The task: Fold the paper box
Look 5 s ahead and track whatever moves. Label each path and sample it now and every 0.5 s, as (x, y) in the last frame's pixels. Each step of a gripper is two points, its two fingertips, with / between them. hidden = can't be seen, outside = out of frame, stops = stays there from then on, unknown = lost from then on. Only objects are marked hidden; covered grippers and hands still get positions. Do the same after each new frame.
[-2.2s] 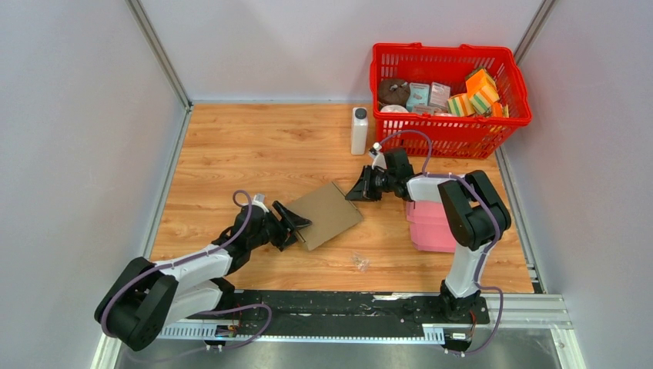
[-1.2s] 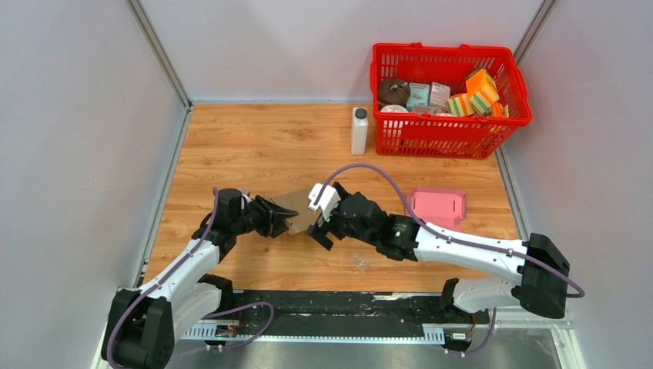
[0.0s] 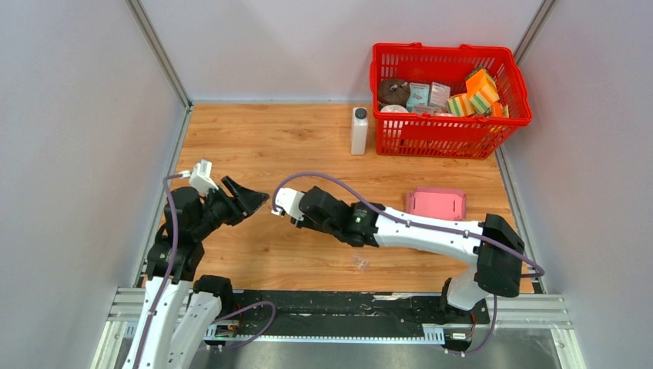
robot's left gripper: (257, 200)/(267, 194) (263, 207)/(271, 204) (278, 199)/(288, 199) (288, 201)/(297, 202) (297, 198)/(301, 198) (298, 198)/(298, 198) stops
robot's right gripper: (313, 214)/(317, 205) (318, 224)/(323, 210) (323, 227)/(331, 212) (323, 223)/(331, 209) (323, 223)/(330, 210) (322, 223)/(331, 209) (320, 217)/(331, 204) (361, 207)/(378, 201) (372, 216)/(381, 213) (371, 207)/(375, 206) (371, 207)/(371, 207)

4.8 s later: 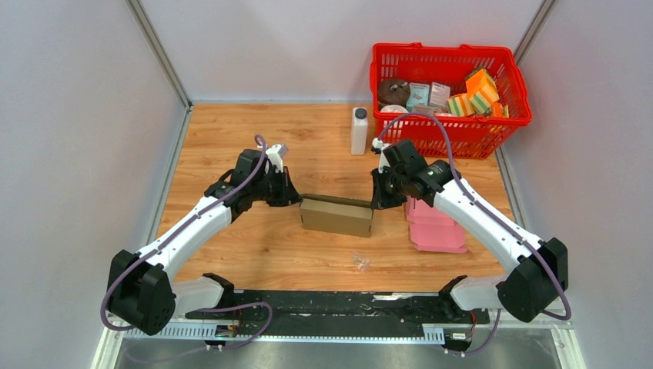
robot's right gripper: (372, 207)/(372, 207) (372, 214)/(372, 214) (372, 216)/(372, 216) (366, 219)/(384, 216) (357, 225)/(378, 205) (350, 226)/(362, 199) (351, 217)/(356, 205) (350, 217)/(354, 204) (345, 218)/(359, 196) (379, 192)/(409, 193) (374, 204)/(384, 210)

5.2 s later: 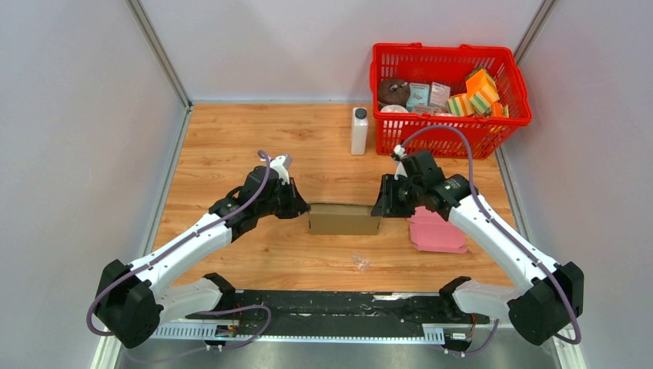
robot's left gripper: (310, 208)/(310, 208) (310, 208)/(310, 208) (310, 208)/(310, 208) (310, 208)/(310, 208) (309, 210)/(309, 210) (309, 210)/(309, 210) (309, 210)/(309, 210) (310, 214)/(310, 214) (314, 223)/(319, 223) (301, 224)/(306, 225) (308, 212)/(312, 212)
robot's right gripper: (373, 213)/(382, 214) (383, 208)/(386, 207) (381, 205)/(381, 205) (381, 211)/(385, 211) (356, 198)/(374, 220) (350, 191)/(362, 216) (354, 200)/(364, 220) (353, 200)/(359, 213) (352, 199)/(356, 209) (350, 198)/(353, 204) (350, 198)/(353, 204)

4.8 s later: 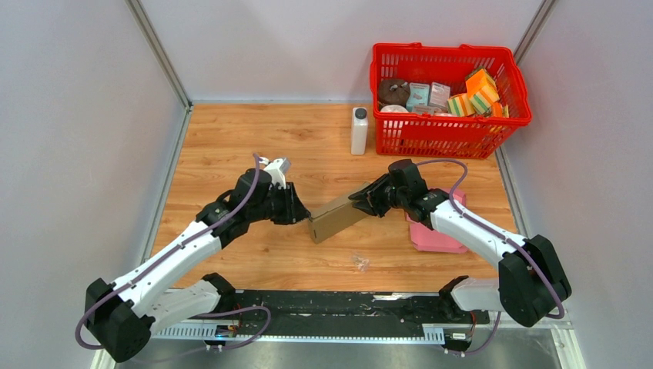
brown cardboard box: (342, 216) (342, 216) (342, 216) (343, 216) (348, 213) (350, 214) (336, 211) (279, 204) (245, 200) stops
pink paper box blank: (437, 220) (437, 220) (437, 220) (437, 220) (437, 220) (437, 220) (437, 220) (437, 220) (437, 220) (434, 219) (422, 216)
robot's left gripper: (306, 213)/(310, 213) (310, 217)/(311, 217) (299, 217)/(308, 217) (311, 219)/(312, 218) (302, 225)/(309, 226) (298, 219)/(307, 220) (313, 208)/(323, 209) (284, 197)/(294, 197) (260, 199)/(274, 199) (305, 218)/(316, 221) (306, 216)/(317, 219)
robot's right gripper: (350, 198)/(353, 204) (350, 198)/(354, 204) (350, 197)/(355, 206) (352, 199)/(354, 203) (362, 204)/(363, 205) (368, 209)/(375, 213) (373, 223)/(387, 233) (316, 190)/(322, 193) (287, 188)/(307, 192) (401, 195)/(427, 200) (391, 202)/(392, 202)

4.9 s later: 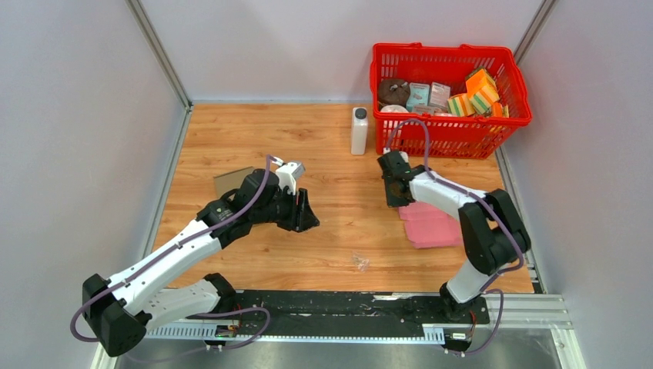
pink paper box blank: (430, 217) (373, 208) (352, 214) (347, 214) (339, 213) (334, 215) (329, 218) (314, 215) (311, 217) stops
robot's left gripper: (308, 218)/(319, 221) (298, 202)/(313, 202) (321, 194)/(335, 195) (329, 199)/(329, 199) (316, 197)/(316, 197) (317, 201)/(317, 201) (303, 201)/(309, 202) (306, 151)/(316, 155) (323, 167)/(324, 167) (324, 178)/(324, 178) (331, 182)/(331, 182)
robot's right gripper: (396, 204)/(397, 204) (343, 175)/(343, 175) (331, 184)/(331, 184) (326, 175)/(345, 183) (346, 182)/(364, 168) (339, 189)/(348, 178) (340, 192)/(340, 192) (332, 185)/(332, 185) stops

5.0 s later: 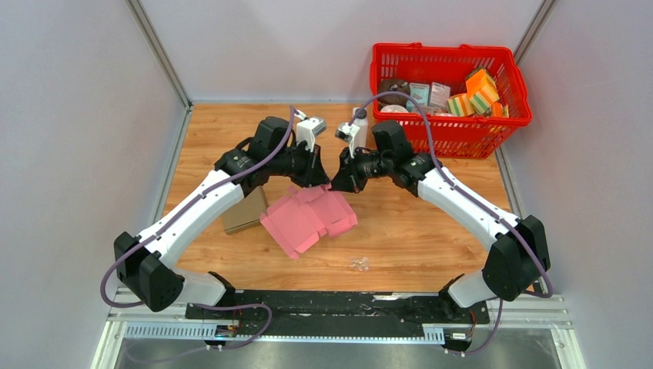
pink paper box blank: (308, 218) (314, 219) (314, 217) (314, 217) (314, 217) (317, 219) (334, 228) (336, 227) (331, 225) (326, 228) (323, 221)
robot's left gripper: (330, 181)/(330, 181) (293, 165)/(297, 165) (293, 179)/(293, 179) (295, 189)/(299, 189) (290, 185)/(294, 185) (303, 192)/(304, 193) (306, 210)/(307, 210) (299, 186)/(311, 189) (301, 191)/(310, 193) (301, 197)/(301, 197) (292, 188)/(296, 188)

